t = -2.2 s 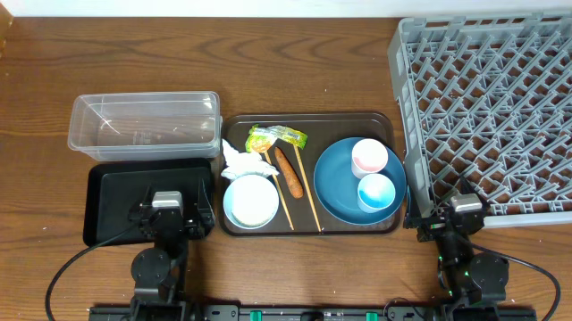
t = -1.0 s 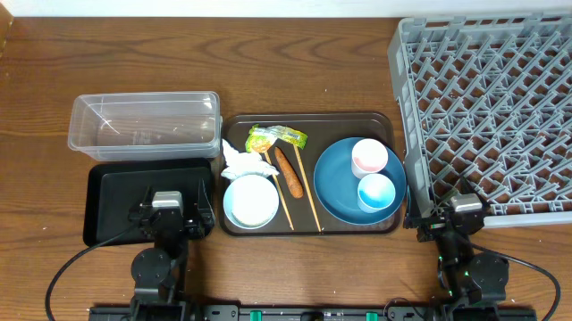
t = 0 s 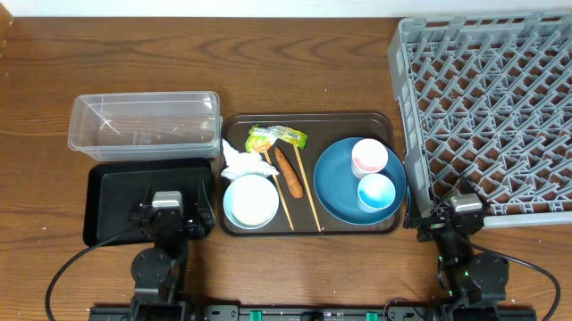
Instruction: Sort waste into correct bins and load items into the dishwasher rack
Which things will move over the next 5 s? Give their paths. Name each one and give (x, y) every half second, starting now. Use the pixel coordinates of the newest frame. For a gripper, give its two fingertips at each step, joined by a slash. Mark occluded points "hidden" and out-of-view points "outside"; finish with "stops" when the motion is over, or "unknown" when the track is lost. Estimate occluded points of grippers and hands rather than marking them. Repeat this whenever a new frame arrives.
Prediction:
robot's left gripper: (152, 185)/(200, 181) (152, 185)/(200, 181) (152, 185)/(200, 181) (152, 185)/(200, 181) (161, 180)/(208, 181) (175, 180)/(224, 193) (166, 180)/(217, 183) (179, 200)/(214, 192) (182, 227)/(212, 213) (202, 215)/(232, 205) (211, 213)/(241, 205)

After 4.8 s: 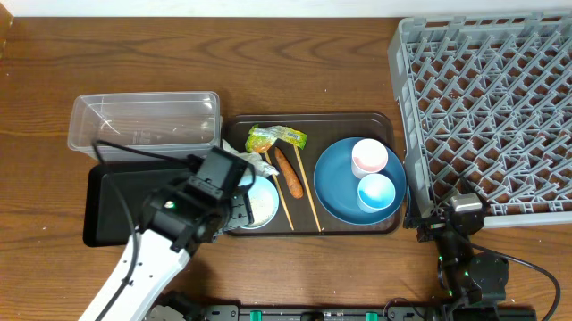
robot's left gripper: (210, 215)/(241, 207) (215, 208)/(245, 200) (217, 209)/(246, 201) (216, 209)/(246, 203) (218, 210)/(247, 204) (237, 205)/(266, 201) (255, 208)/(284, 208) (260, 204)/(288, 205) (261, 203)/(284, 204) (263, 203)/(284, 203) (265, 201)/(285, 201)

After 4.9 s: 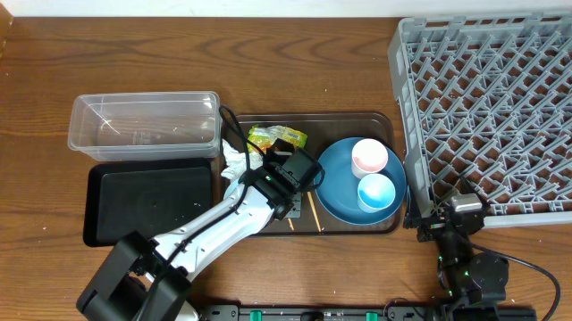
light blue bowl: (251, 202) (251, 202) (251, 202) (251, 202) (249, 201) (246, 195) (221, 185) (193, 185) (164, 185) (142, 185) (139, 185)
white rice: hidden hidden hidden hidden hidden hidden hidden hidden hidden (137, 198) (137, 214)
robot's left gripper: (265, 201)/(285, 201) (266, 201)/(284, 202) (266, 203)/(283, 203) (268, 201)/(278, 202) (272, 201)/(274, 201) (274, 193)/(275, 193) (237, 180)/(238, 180) (176, 169)/(177, 168) (147, 170)/(147, 169) (143, 170)/(143, 169) (134, 175)/(134, 174)

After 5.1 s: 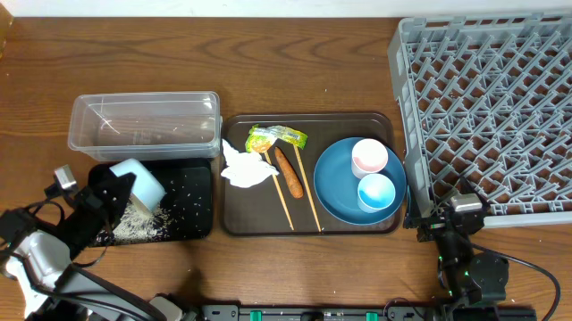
light blue bowl: (139, 185) (143, 185) (145, 185) (147, 184) (151, 183) (155, 181) (156, 177) (156, 172) (140, 157) (200, 166) (220, 202)
robot's left gripper: (133, 176)/(133, 176) (136, 177)/(136, 177) (135, 176)/(135, 176) (136, 176)/(136, 176) (140, 174)/(140, 174) (140, 171)/(140, 171) (151, 167)/(150, 166) (145, 161)/(145, 160) (135, 147)/(135, 147) (209, 156)/(210, 156) (241, 195)/(242, 194)

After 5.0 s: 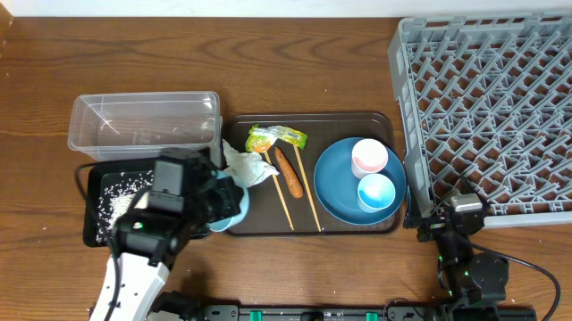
light blue bowl: (220, 202) (230, 204) (241, 207) stops
crumpled white napkin: (247, 165) (247, 165) (247, 165) (247, 165) hidden (247, 165) (247, 165) (247, 165) (247, 162) (231, 150) (192, 130)
robot's left gripper: (241, 195)/(242, 194) (261, 206)/(262, 206) (254, 209)/(271, 207) (258, 168)/(283, 166) (237, 158)/(263, 154) (227, 161)/(252, 156) (230, 168)/(255, 163) (231, 172)/(255, 166) (242, 171)/(243, 171) (238, 149)/(239, 149) (203, 130)/(204, 129)

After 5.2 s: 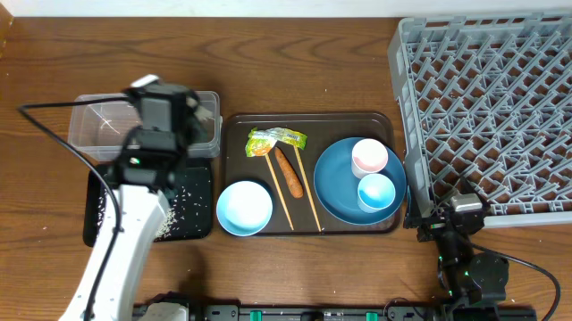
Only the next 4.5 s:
crumpled white napkin: (177, 121) (163, 145) hidden (163, 145) stops
yellow-green snack wrapper: (275, 141) (275, 141) (275, 141) (275, 141) (275, 141) (277, 141) (278, 142) (278, 130) (277, 116) (277, 104)
robot's left gripper: (166, 119)/(169, 117) (137, 123)/(158, 106) (193, 124)/(225, 115) (237, 135)/(276, 141) (245, 139)/(279, 152) (253, 140)/(273, 148) (250, 135)/(279, 146) (254, 136)/(275, 145) (259, 132)/(265, 135) (237, 97)/(238, 97)

